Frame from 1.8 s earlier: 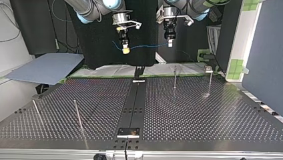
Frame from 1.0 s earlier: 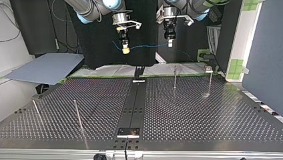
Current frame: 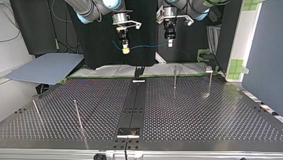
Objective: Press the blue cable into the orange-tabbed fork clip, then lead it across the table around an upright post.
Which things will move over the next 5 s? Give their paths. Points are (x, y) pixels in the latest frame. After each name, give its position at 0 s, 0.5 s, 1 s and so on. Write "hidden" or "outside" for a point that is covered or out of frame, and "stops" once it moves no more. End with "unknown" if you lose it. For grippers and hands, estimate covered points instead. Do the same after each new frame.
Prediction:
blue cable: (160, 46) (160, 46) (160, 44) (162, 42) (162, 46) (163, 54) (162, 56) (162, 58) (162, 61) (162, 66) (162, 66)
robot's left gripper: (170, 46) (170, 46) (171, 45) (172, 43) (172, 44) (175, 50) (177, 57) (177, 59) (182, 60) (181, 64) (181, 63)
robot's right gripper: (127, 51) (127, 51) (127, 50) (126, 44) (126, 46) (127, 57) (128, 60) (127, 58) (129, 60) (129, 61) (129, 63)

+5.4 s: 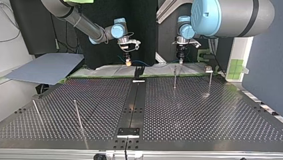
blue cable: (162, 66) (162, 66) (161, 66) (160, 66) (159, 67) (157, 67) (155, 70) (154, 70) (153, 72) stops
robot's left gripper: (181, 63) (182, 64) (183, 67) (182, 71) (183, 75) (186, 76) (187, 78) (188, 80) (189, 79) (188, 65) (183, 62)
robot's right gripper: (129, 63) (129, 63) (128, 64) (126, 65) (123, 67) (116, 76) (113, 78) (109, 80) stops

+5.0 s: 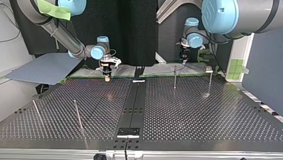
robot's left gripper: (183, 62) (182, 64) (179, 64) (178, 64) (172, 62) (167, 65) (166, 68) (166, 78) (166, 76) (166, 76) (164, 78)

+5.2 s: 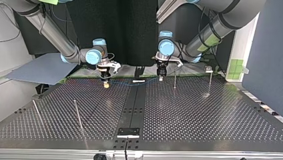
blue cable: (153, 79) (151, 82) (149, 84) (146, 88) (143, 91) (140, 95) (136, 100) (131, 103) (128, 106) (124, 107) (123, 109)
robot's left gripper: (161, 80) (154, 86) (147, 87) (143, 93) (139, 97) (136, 101) (131, 107) (127, 108) (124, 111) (124, 111) (126, 112)
robot's right gripper: (108, 84) (108, 89) (106, 97) (100, 104) (95, 111) (88, 117) (81, 119) (72, 120) (65, 120) (56, 120) (52, 113)

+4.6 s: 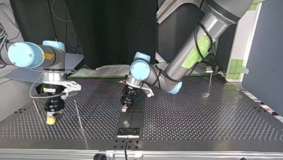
blue cable: (123, 108) (122, 109) (120, 109) (119, 105) (118, 103) (116, 104) (115, 104) (113, 105) (111, 105) (110, 106) (109, 107)
robot's left gripper: (124, 111) (127, 113) (127, 112) (129, 107) stops
robot's right gripper: (54, 119) (52, 111) (57, 102) (60, 96) (63, 93) (68, 89) (72, 86) (73, 84) (75, 82) (79, 78) (80, 77)

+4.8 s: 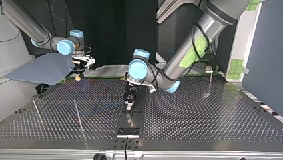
blue cable: (110, 106) (107, 108) (106, 109) (105, 108) (105, 107) (104, 107) (104, 109) (103, 110) (103, 110) (103, 108) (103, 106)
robot's left gripper: (128, 106) (128, 106) (128, 106) (128, 106) (128, 106) (128, 106) (128, 106) (127, 104) (128, 99) (124, 93) (124, 93)
robot's right gripper: (80, 77) (82, 73) (82, 72) (84, 69) (84, 66) (82, 65) (80, 66) stops

